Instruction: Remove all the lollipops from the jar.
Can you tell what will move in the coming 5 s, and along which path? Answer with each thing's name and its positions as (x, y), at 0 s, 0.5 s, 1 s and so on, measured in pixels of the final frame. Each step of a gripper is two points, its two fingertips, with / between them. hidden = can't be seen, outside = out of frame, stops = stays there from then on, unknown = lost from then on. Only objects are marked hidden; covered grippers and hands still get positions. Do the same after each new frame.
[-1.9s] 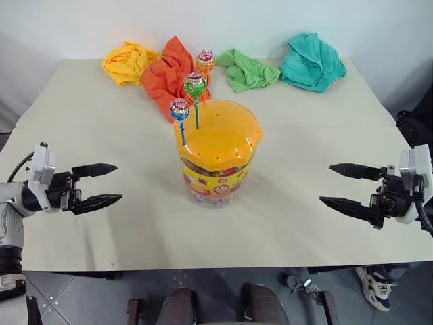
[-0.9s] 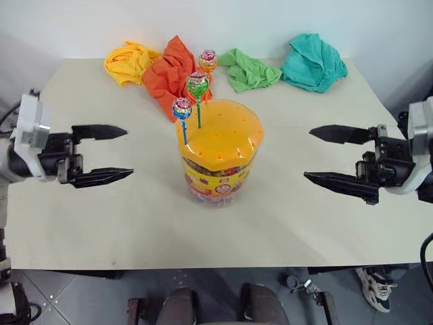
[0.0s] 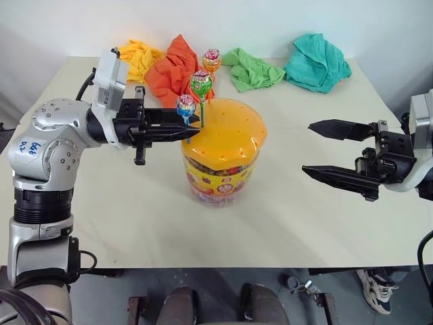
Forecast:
blue lollipop: (187, 116) (167, 80) (134, 120) (134, 172) (134, 193) stops
green lollipop: (202, 95) (201, 91) (201, 93) (200, 92) (202, 92) (201, 92) (199, 94) (197, 97) (199, 96) (197, 98) (202, 72)
orange lollipop: (211, 72) (208, 71) (208, 71) (208, 71) (210, 70) (209, 70) (208, 72) (199, 71) stops
left gripper: (200, 118)/(200, 131) (184, 87)/(186, 91) (144, 123)/(145, 125) (142, 170)/(144, 172) (139, 146)/(151, 160) (177, 94)/(191, 123) (204, 85)/(214, 120) (192, 93)/(200, 124) (206, 109)/(209, 143) (213, 105)/(214, 127) (216, 72)/(218, 80)
right gripper: (308, 127)/(302, 167) (319, 128)/(314, 168) (320, 148)/(319, 186) (308, 159)/(310, 198) (315, 144)/(316, 187) (325, 111)/(322, 160) (339, 96)/(333, 146) (355, 105)/(345, 151) (360, 104)/(350, 150) (360, 105)/(350, 151) (367, 100)/(355, 144)

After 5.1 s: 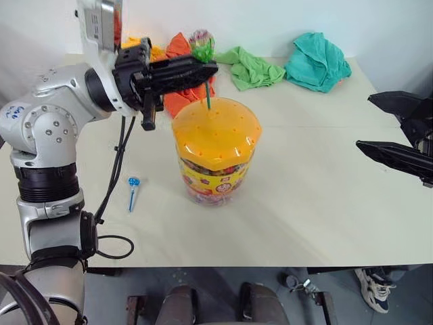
green lollipop: (204, 65) (124, 140) (100, 199) (108, 167) (119, 164) stops
orange lollipop: (200, 72) (202, 72) (202, 72) (202, 72) (201, 72) (202, 71) (204, 68) (157, 91) (98, 124) (89, 197) (94, 202)
left gripper: (216, 64)/(219, 69) (131, 139)/(132, 141) (106, 196)/(108, 198) (123, 170)/(125, 173) (152, 84)/(167, 108) (198, 57)/(202, 83) (219, 74)/(220, 81) (169, 95)/(171, 100) (107, 127)/(109, 130) (97, 198)/(99, 201) (104, 181)/(107, 184)
right gripper: (368, 98)/(356, 143) (332, 140)/(331, 186) (305, 157)/(309, 203) (313, 139)/(312, 183) (340, 112)/(332, 160) (358, 97)/(344, 150) (369, 101)/(350, 152) (359, 116)/(343, 162) (346, 135)/(334, 173) (326, 152)/(319, 185) (329, 150)/(321, 184)

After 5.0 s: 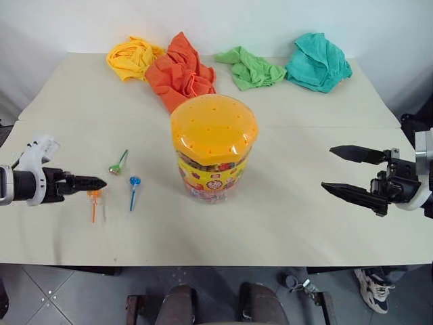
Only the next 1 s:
left gripper: (104, 181)/(107, 184) (108, 123)/(122, 141) (99, 158)/(112, 186)
right gripper: (329, 150)/(321, 184) (347, 127)/(336, 162) (337, 149)/(329, 181)

